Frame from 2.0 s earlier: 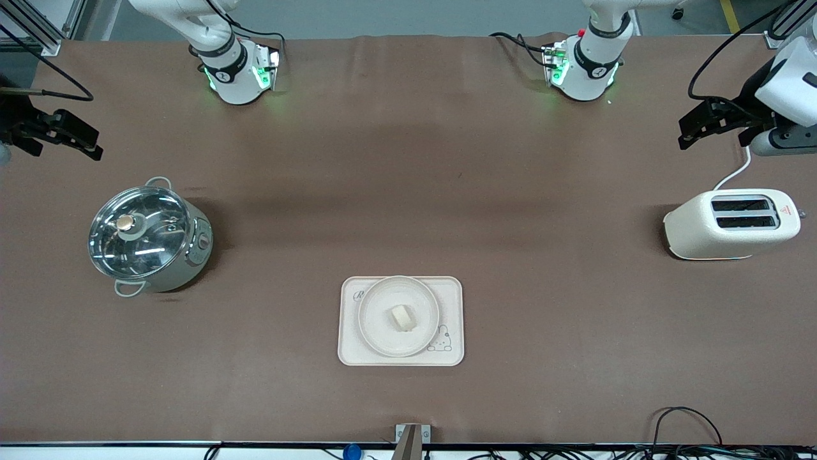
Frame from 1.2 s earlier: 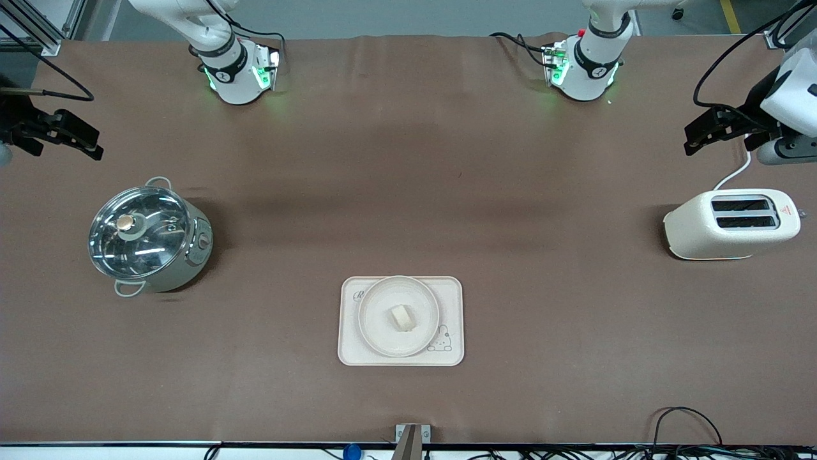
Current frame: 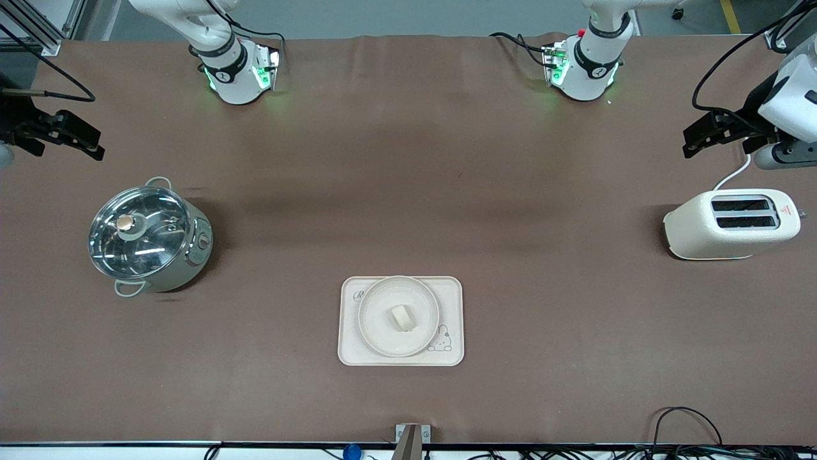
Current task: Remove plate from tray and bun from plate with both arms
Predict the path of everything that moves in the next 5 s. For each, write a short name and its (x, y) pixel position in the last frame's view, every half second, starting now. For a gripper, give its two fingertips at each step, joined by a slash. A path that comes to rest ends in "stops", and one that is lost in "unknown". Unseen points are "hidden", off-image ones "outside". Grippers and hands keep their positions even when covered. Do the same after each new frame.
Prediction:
robot's left gripper: (687, 154)/(742, 150) (686, 155)/(741, 151) (687, 155)/(742, 151) (686, 158)/(741, 154) (686, 164)/(739, 160) (683, 168)/(736, 164) (683, 169)/(735, 164) (678, 175)/(729, 171) (670, 182)/(720, 178) (662, 190)/(711, 186) (629, 203)/(675, 195)
robot's right gripper: (44, 151)/(99, 155) (44, 151)/(99, 155) (44, 151)/(99, 155) (92, 181)/(141, 180) (188, 243)/(230, 244) (240, 266)/(280, 267) (269, 283)/(306, 284) (306, 288)/(340, 292) (329, 294)/(361, 299) (349, 300)/(374, 305) (357, 305)/(367, 307)

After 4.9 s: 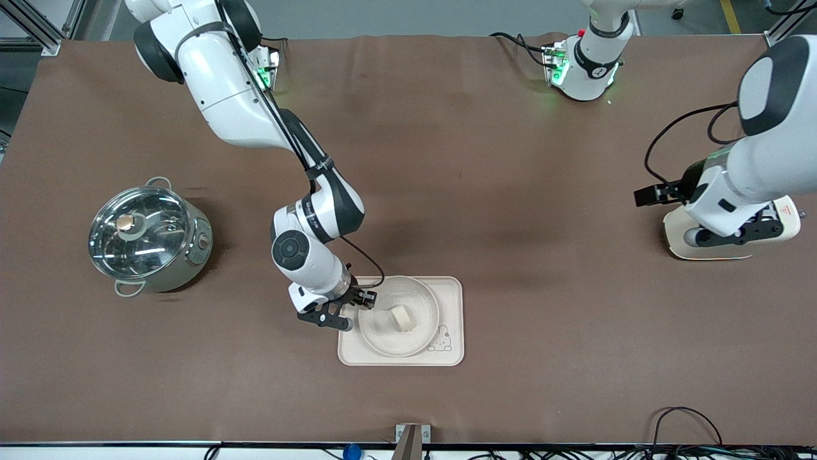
round white plate: (398, 316) (401, 317) (402, 318) (405, 298) (398, 239) (400, 227) stops
small pale bun: (402, 317) (403, 318) (405, 321) (408, 300) (402, 241) (403, 231) (403, 231) (403, 231) (403, 231) (403, 231) hidden
robot's left gripper: (641, 201)/(687, 194) (617, 202)/(662, 193) (604, 201)/(649, 190) (573, 194)/(618, 181) (518, 197)/(559, 178) (458, 216)/(488, 191) (423, 221)/(446, 194) (404, 233)/(420, 208) (399, 236)/(410, 217) (400, 233)/(403, 228) (429, 235)/(430, 233)
robot's right gripper: (354, 303)/(370, 306) (362, 307)/(363, 308) (362, 309)/(363, 309) (365, 291)/(366, 291) (358, 230)/(359, 230) (363, 225)/(364, 225) (357, 226)/(371, 227) (317, 224)/(351, 226) (142, 250)/(188, 245) (32, 230)/(90, 227) outside/(51, 206)

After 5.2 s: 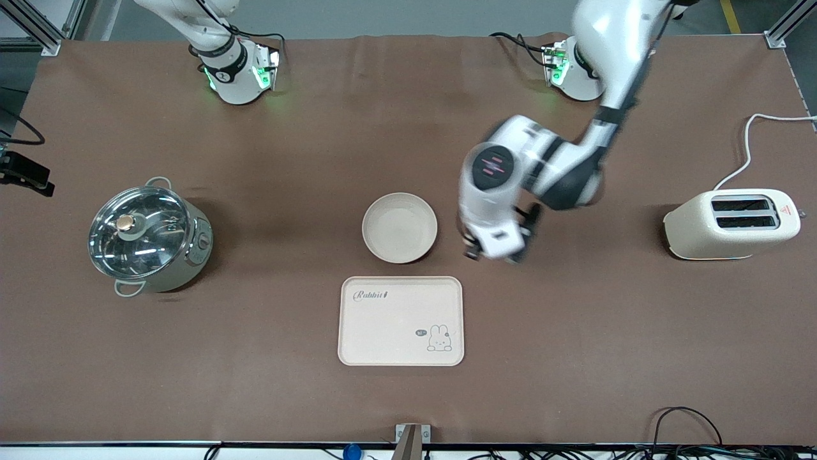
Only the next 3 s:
robot's left gripper: (480, 246)/(481, 243) (581, 278)/(582, 276) (581, 283)/(586, 271) (588, 295)/(604, 264) (641, 260)/(674, 233) (704, 199)/(756, 186) (732, 146)/(793, 138)
robot's right gripper: outside/(49, 191) outside/(43, 139) outside/(43, 134) outside/(44, 137) stops

